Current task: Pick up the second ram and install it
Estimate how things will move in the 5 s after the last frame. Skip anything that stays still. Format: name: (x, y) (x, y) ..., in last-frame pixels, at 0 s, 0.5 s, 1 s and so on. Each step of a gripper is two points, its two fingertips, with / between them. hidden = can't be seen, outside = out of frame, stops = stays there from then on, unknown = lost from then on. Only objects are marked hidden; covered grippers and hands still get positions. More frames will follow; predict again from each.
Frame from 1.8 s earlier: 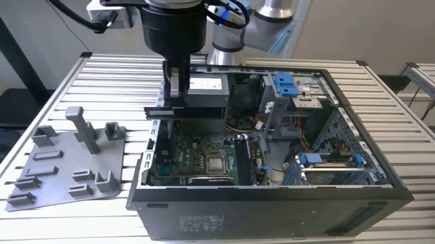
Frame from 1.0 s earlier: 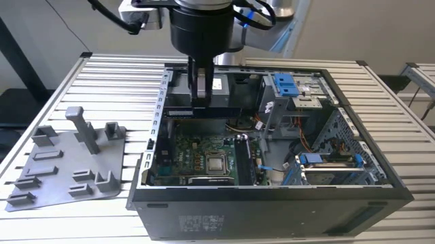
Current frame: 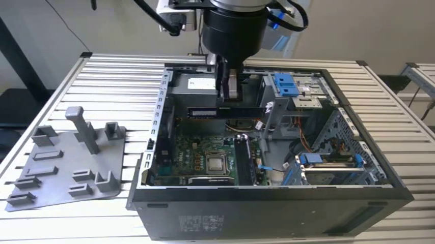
black RAM stick: (226, 113) (237, 113) (249, 114) (260, 114) (269, 114) (269, 114) (268, 112) (267, 107) (265, 103) (264, 99) (263, 94)
black two-finger gripper: (227, 111)/(226, 108) (241, 111)/(240, 108) (254, 112)/(253, 108) (266, 112)/(264, 108) (276, 112)/(275, 108) (276, 112)/(275, 108) (275, 110)/(274, 107) (273, 105)/(272, 102) (271, 101)/(270, 97) (269, 96)/(268, 93) (267, 91)/(266, 88)

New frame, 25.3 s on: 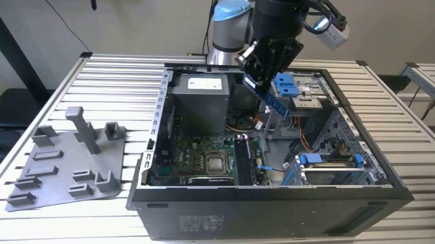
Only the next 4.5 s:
black RAM stick: (265, 96) (265, 96) (265, 97) (265, 98) (263, 101) (261, 103) (260, 105) (259, 107) (258, 109) (258, 110)
black two-finger gripper: (260, 92)/(263, 90) (260, 93)/(263, 91) (260, 93)/(264, 91) (259, 95)/(264, 93) (258, 97)/(263, 95) (258, 98)/(262, 97) (258, 100)/(262, 100) (257, 102)/(261, 101) stops

